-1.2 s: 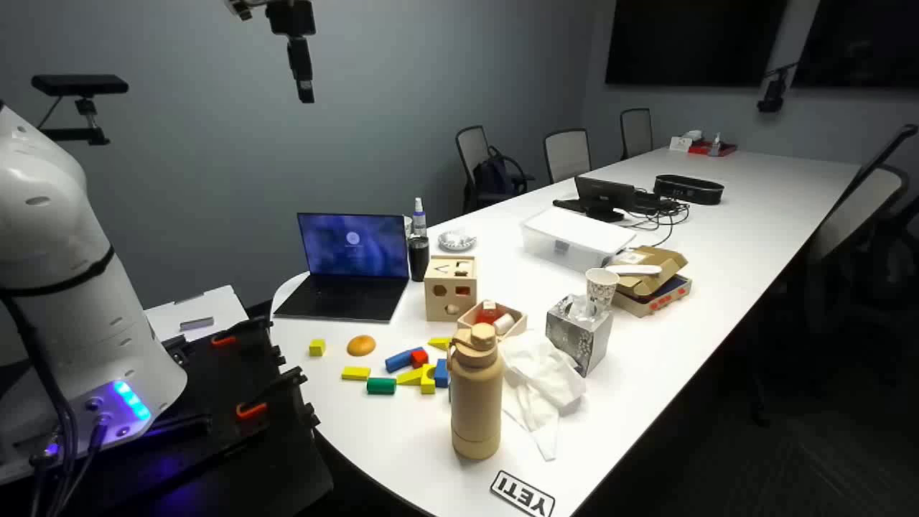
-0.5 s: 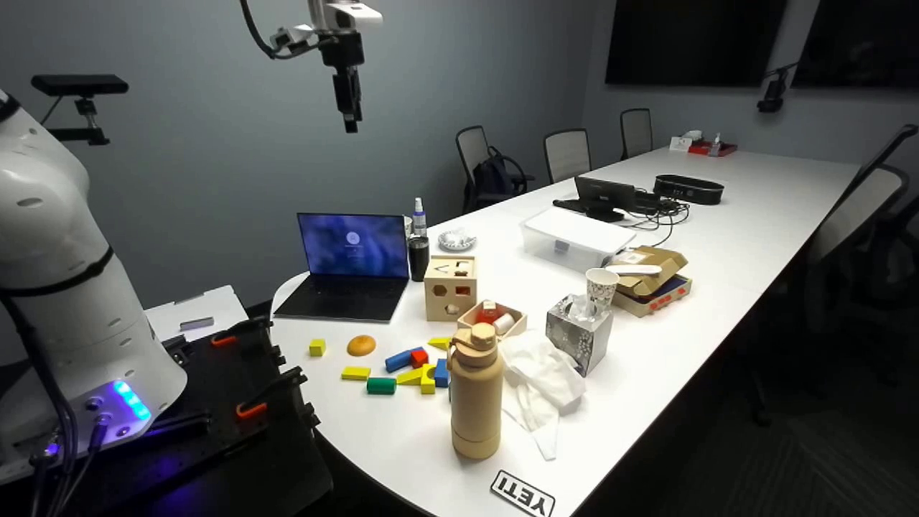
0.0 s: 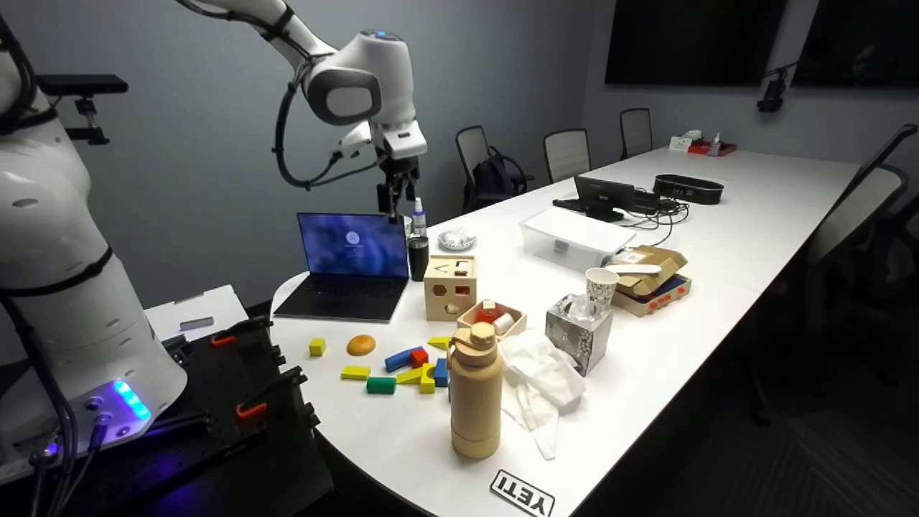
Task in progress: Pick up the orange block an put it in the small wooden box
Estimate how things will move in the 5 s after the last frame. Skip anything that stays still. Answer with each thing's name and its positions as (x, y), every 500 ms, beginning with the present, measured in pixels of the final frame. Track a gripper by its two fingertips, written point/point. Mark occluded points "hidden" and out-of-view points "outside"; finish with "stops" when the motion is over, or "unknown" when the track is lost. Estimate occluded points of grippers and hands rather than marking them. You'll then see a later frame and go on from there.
orange block: (419, 358) (419, 358) (419, 358) (419, 358) (419, 358) (425, 351) (432, 344) (440, 336) (463, 310) (486, 285) (498, 279)
gripper: (396, 222)/(411, 200) (404, 273)/(429, 251) (414, 301)/(442, 282) (404, 336)/(435, 320) (399, 354)/(432, 339) (398, 361)/(423, 352) (405, 360)/(418, 355) (432, 331)/(444, 325) (468, 287)/(479, 279) (485, 264)/(495, 255) (489, 281)/(500, 273)

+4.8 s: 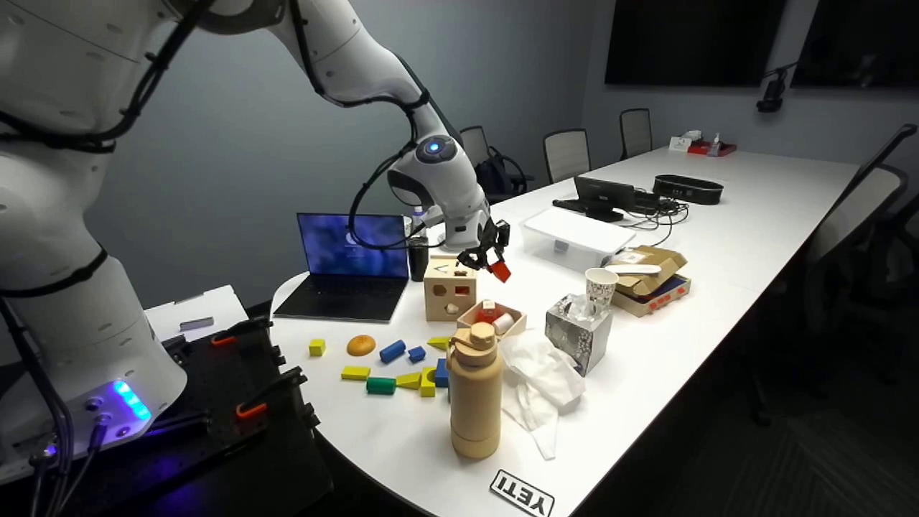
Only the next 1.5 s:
orange block: (500, 270) (496, 292) (493, 307) (491, 314)
gripper: (490, 272)/(500, 263) (487, 293)/(497, 285) (485, 305)/(496, 298) (478, 306)/(504, 288)

